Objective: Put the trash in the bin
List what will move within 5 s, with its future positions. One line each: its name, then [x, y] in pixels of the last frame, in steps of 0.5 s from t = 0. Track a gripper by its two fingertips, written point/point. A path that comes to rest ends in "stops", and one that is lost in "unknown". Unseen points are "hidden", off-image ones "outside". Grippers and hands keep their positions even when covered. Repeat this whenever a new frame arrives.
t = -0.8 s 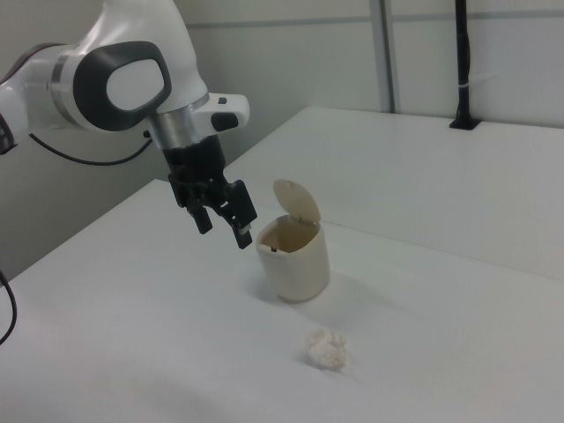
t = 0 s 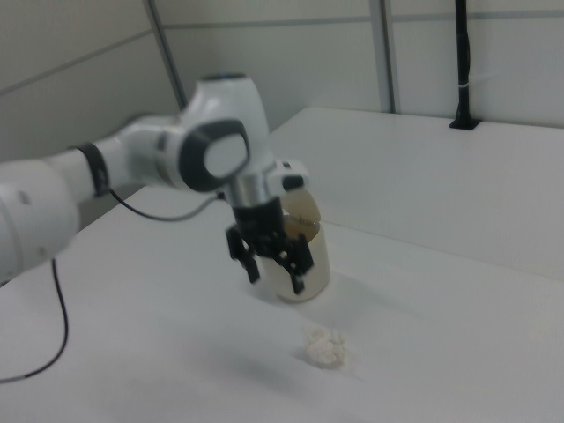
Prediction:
crumpled white paper: [327, 349] [325, 347] [321, 329] [318, 307] [315, 290] hidden hidden hidden hidden hidden hidden
gripper: [297, 289]/[257, 280] [325, 325]/[287, 317] [320, 334]/[298, 329] [309, 325]/[309, 325] [294, 259]/[294, 259] [283, 205]/[282, 205] [295, 222]/[274, 220] [295, 244]/[256, 237] [269, 241]/[230, 230] [252, 239]/[214, 229] [244, 229]/[206, 220]

